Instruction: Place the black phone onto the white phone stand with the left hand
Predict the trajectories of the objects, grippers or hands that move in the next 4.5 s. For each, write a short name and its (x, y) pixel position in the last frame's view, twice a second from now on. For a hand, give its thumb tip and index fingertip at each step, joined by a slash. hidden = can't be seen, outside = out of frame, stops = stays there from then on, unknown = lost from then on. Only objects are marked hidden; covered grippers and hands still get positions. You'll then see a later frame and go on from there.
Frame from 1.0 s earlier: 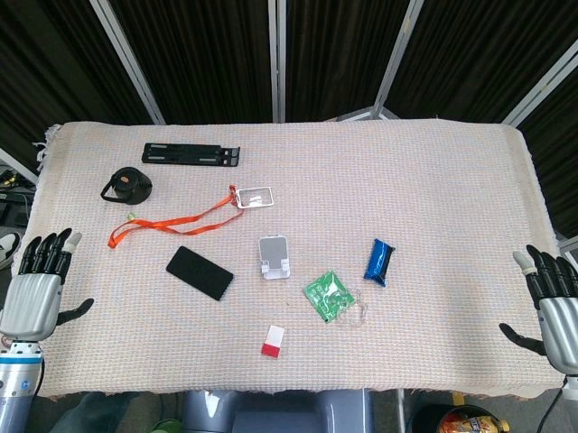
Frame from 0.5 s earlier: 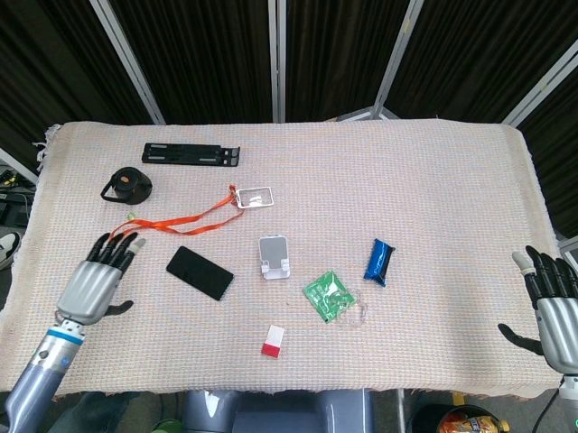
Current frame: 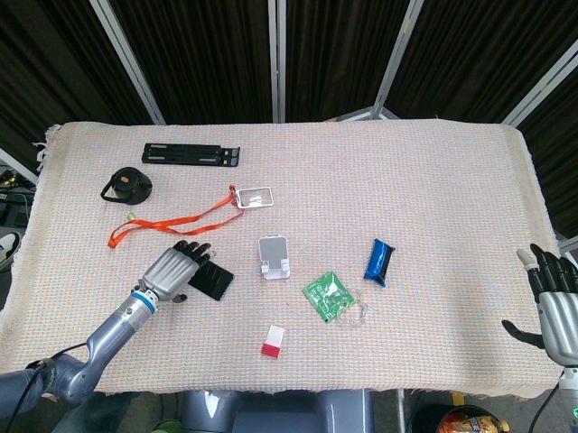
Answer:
black phone: (200, 273) (200, 273) (197, 275) (201, 260) (229, 239) (256, 235) (266, 238) stops
left robot hand: (185, 297)/(213, 253) (189, 293)/(210, 259) (187, 290)/(212, 260) (190, 276)/(216, 250) (215, 252)/(250, 247) (238, 244)/(278, 250) (246, 244)/(286, 253) (250, 244)/(290, 256) (250, 244)/(307, 256) (234, 244)/(279, 228)
right robot hand: (504, 322)/(519, 251) (503, 321)/(517, 251) (503, 321)/(517, 251) (504, 322)/(519, 250) (508, 320)/(526, 248) (512, 318)/(533, 246) (515, 318)/(536, 247) stops

